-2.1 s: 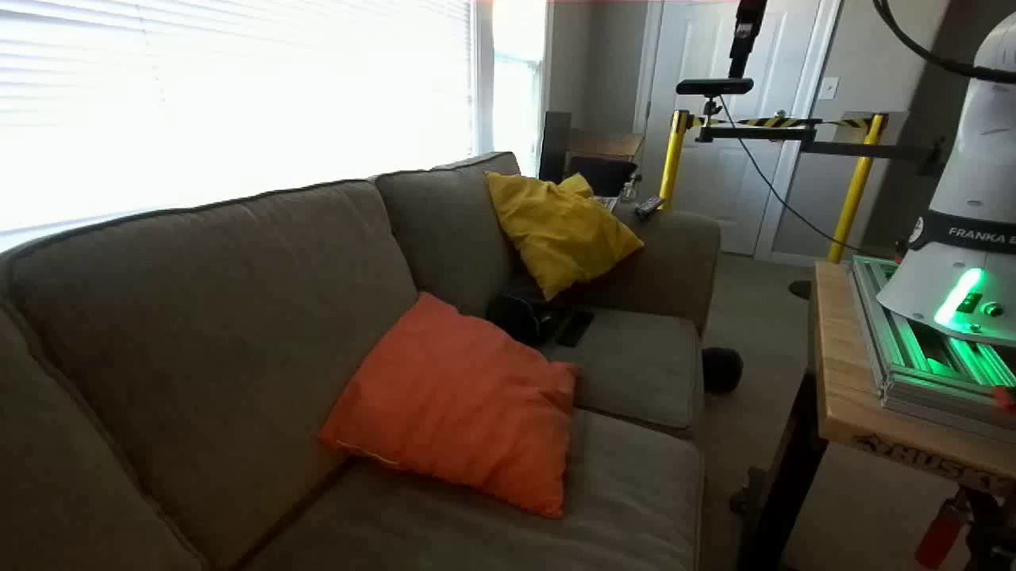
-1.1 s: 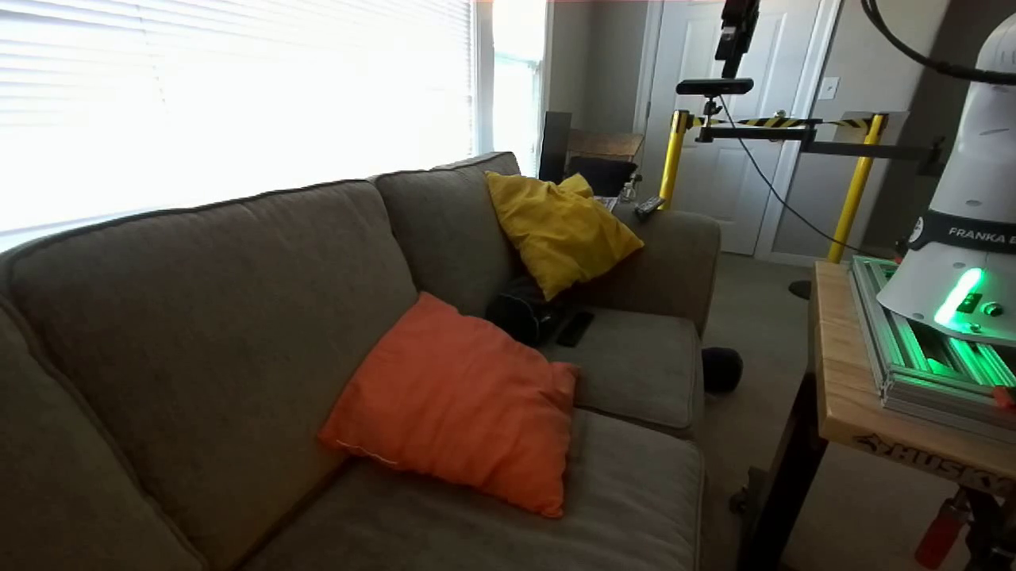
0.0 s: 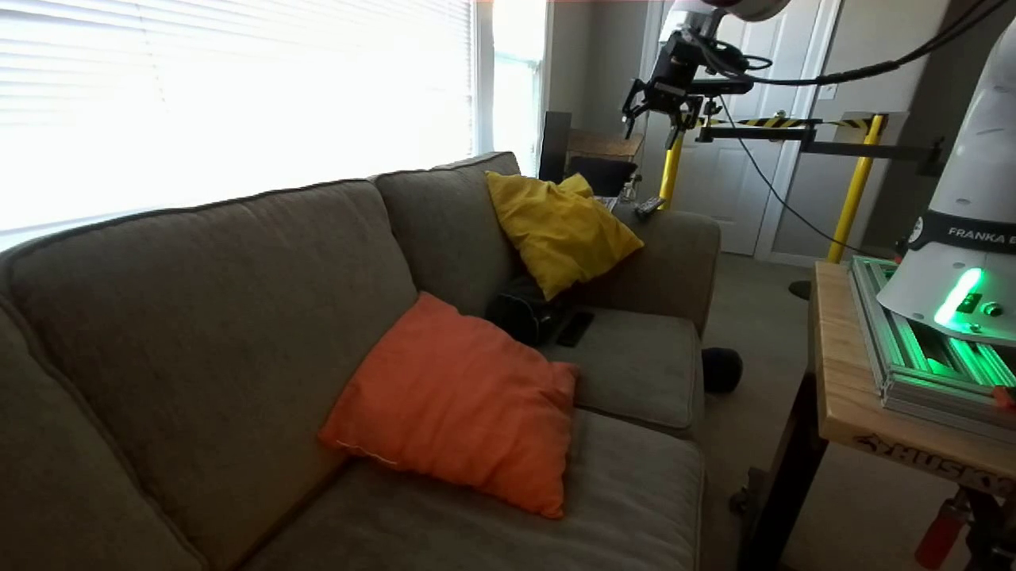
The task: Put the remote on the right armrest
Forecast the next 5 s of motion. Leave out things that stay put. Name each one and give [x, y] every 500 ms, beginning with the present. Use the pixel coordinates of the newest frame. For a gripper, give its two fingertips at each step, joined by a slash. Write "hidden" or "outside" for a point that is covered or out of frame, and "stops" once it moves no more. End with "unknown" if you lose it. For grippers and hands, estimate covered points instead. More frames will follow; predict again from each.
gripper: [666, 148]/[627, 139] [651, 178]/[612, 171] [650, 181]/[611, 174] [630, 211]/[595, 203] [619, 241]/[586, 235] [618, 264]/[586, 263] [619, 265]/[586, 264] [622, 288]/[589, 289] [616, 308]/[583, 311] [610, 317]/[579, 320] [606, 318]/[575, 319]

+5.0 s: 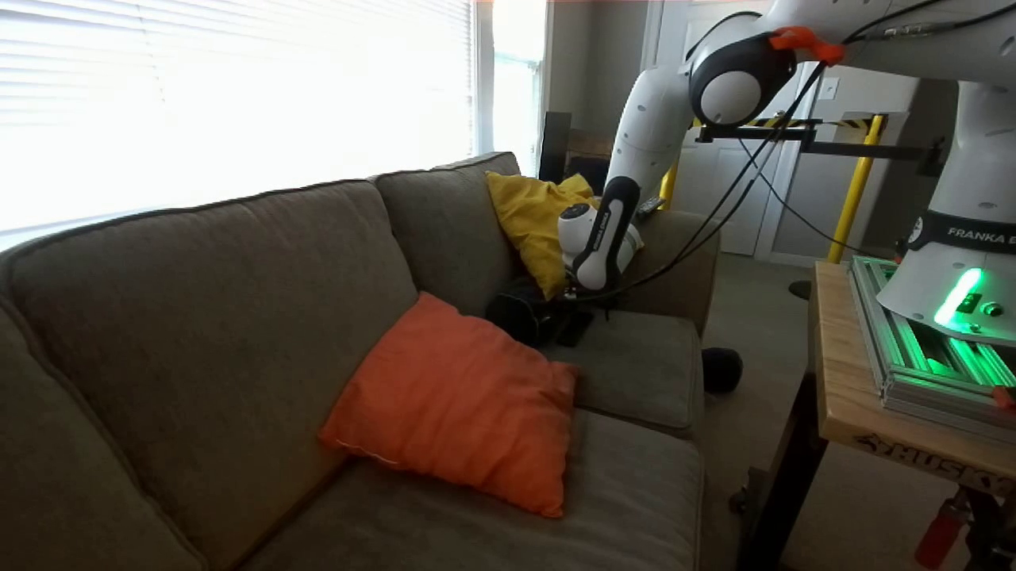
black remote control: [575, 327] [575, 327] [575, 327] [575, 327] [577, 329] [574, 333] [570, 339] [567, 347] stops
gripper: [606, 318]/[575, 319] [598, 325]/[567, 325] [597, 323]/[566, 324] [597, 324]/[566, 325] [587, 328]/[569, 328] [586, 328]/[569, 329] [576, 335]/[559, 339] [573, 331]/[556, 336] [582, 316]/[564, 321] [586, 333]/[554, 340] [578, 348]/[545, 354]

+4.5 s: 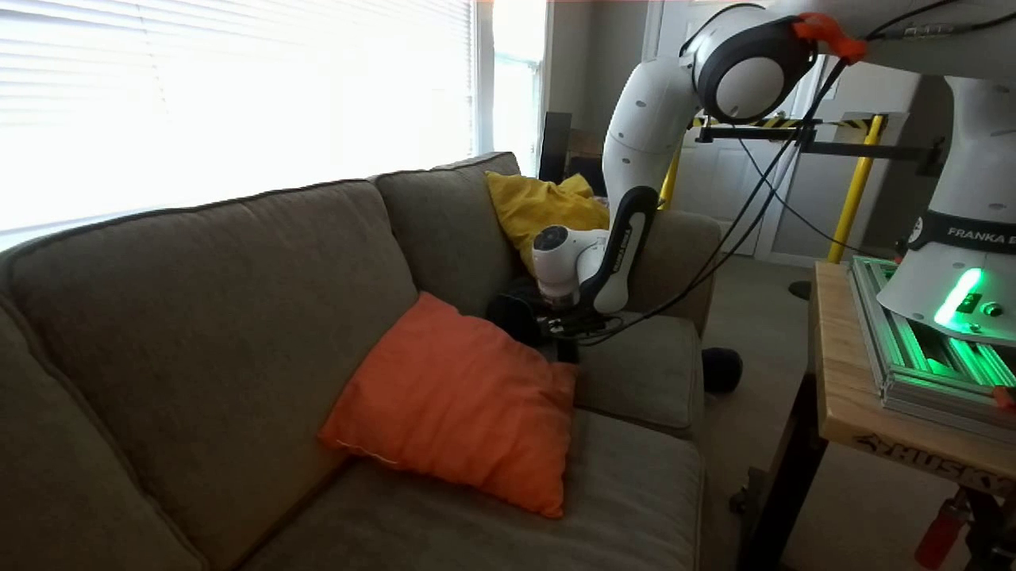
black remote control: [567, 346] [563, 347] [561, 347] [568, 346] [586, 335] [597, 332] [597, 339] stops
gripper: [585, 335]/[553, 341] [578, 349]/[545, 354] [571, 349]/[550, 352] [575, 348]/[554, 350] [598, 347]/[577, 345] [609, 306]/[588, 307] [612, 275]/[584, 277] [626, 324]/[591, 324] [613, 335]/[580, 332] [603, 343]/[571, 339] [599, 347]/[576, 344]

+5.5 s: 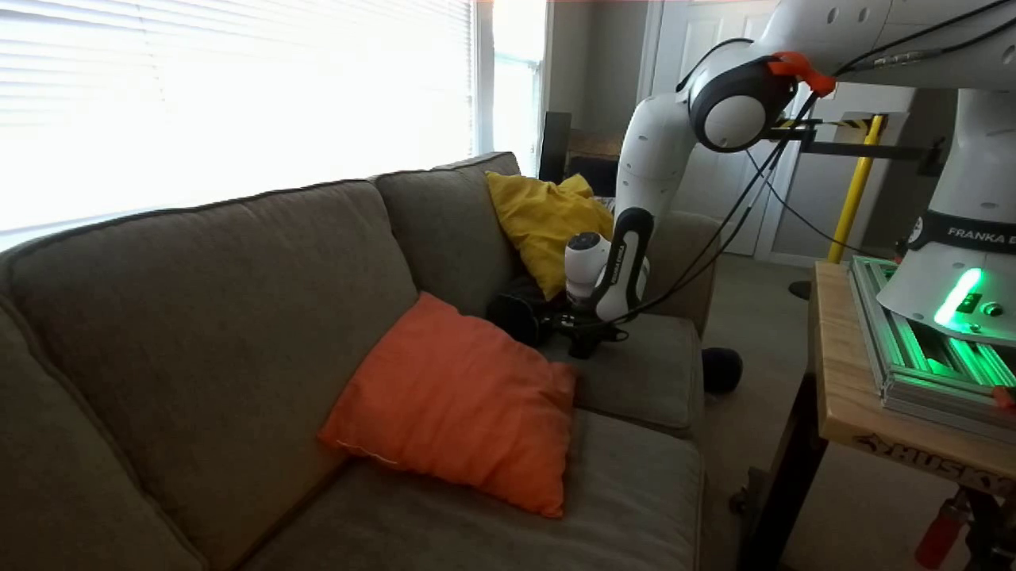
black remote control: [586, 341] [592, 344] [603, 349] [603, 349] [603, 349] [603, 349] [603, 350] [603, 350] [603, 351] [608, 347] [616, 327]
gripper: [596, 347]/[576, 344] [602, 346]/[581, 342] [624, 344]/[602, 341] [626, 341]/[591, 338] [614, 334]/[580, 339] [618, 338]/[586, 345] [623, 345]/[590, 350] [619, 348]/[588, 351] [610, 349]/[590, 351] [613, 347]/[593, 347] [630, 327]/[609, 326]

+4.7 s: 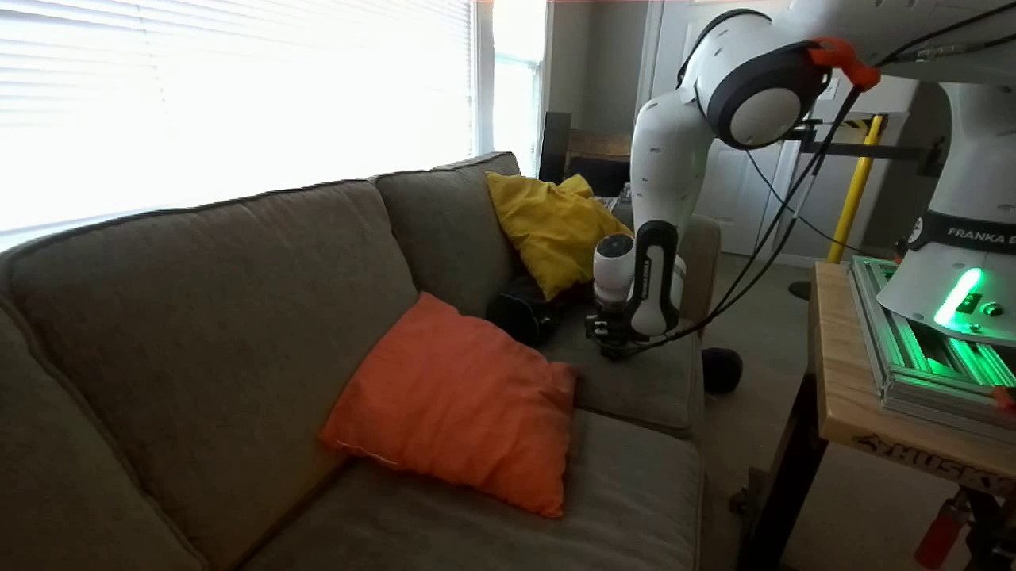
black remote control: [613, 343] [619, 314] [621, 290] [622, 266] [638, 228] [639, 212] [634, 202] [630, 195] [628, 191] [626, 186] [621, 183]
gripper: [623, 341]/[602, 340] [631, 311]/[610, 310] [627, 280]/[606, 279] [632, 263]/[612, 262] [665, 216]/[646, 212] [643, 207]/[624, 203] [622, 205]/[604, 200] [623, 207]/[605, 202] [626, 200]/[609, 194] stops

